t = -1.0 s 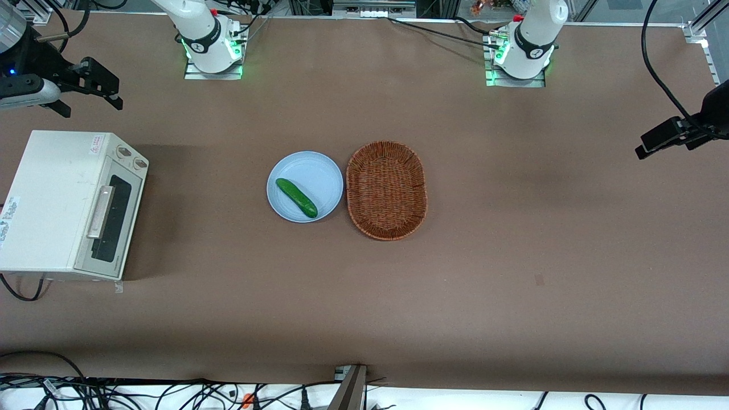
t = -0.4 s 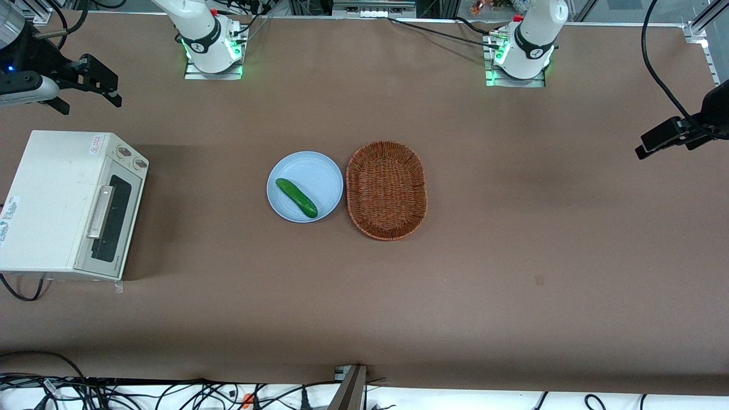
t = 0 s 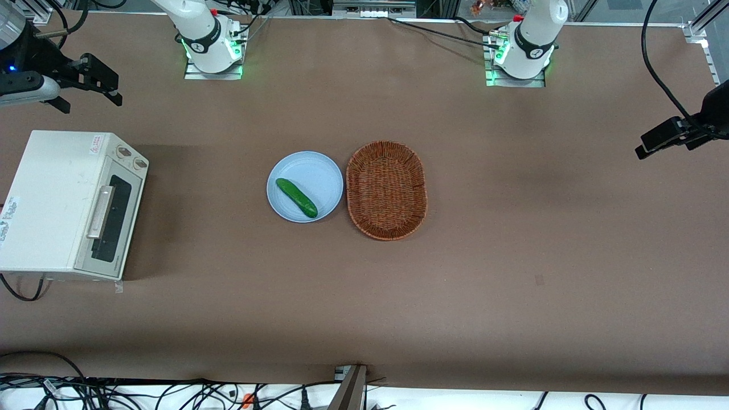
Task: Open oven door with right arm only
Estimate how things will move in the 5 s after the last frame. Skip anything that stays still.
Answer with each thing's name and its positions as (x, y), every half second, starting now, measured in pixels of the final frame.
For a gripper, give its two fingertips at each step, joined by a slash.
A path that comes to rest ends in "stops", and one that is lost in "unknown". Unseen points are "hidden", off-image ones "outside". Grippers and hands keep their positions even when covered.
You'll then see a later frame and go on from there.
gripper: (71, 111)/(118, 103) (72, 110)/(119, 103) (72, 111)/(119, 103) (74, 111)/(120, 104) (83, 114)/(118, 109) (103, 149)/(109, 148) (102, 204)/(103, 204) (103, 219)/(104, 219) (94, 218)/(95, 218) (97, 219)/(97, 219) (104, 219)/(105, 219)

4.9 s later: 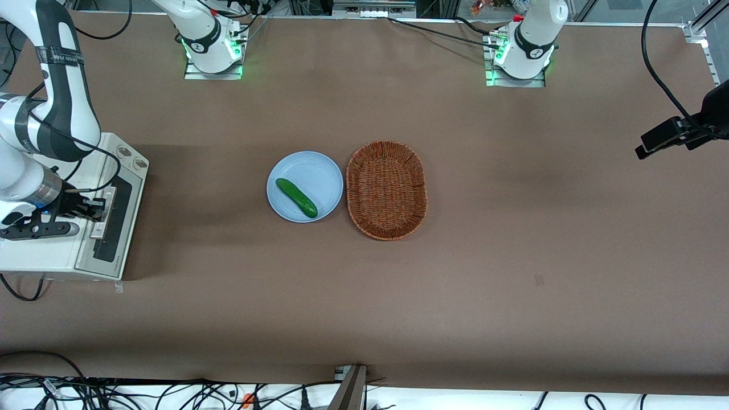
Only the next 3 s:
toaster oven door: (113, 221) (134, 222) (150, 225) (154, 228) stops
gripper: (100, 219)/(101, 219) (146, 224)/(147, 224) (177, 231)/(177, 231) (191, 230)/(191, 230) (199, 233)/(203, 234) (163, 219)/(191, 224) (114, 157)/(152, 157)

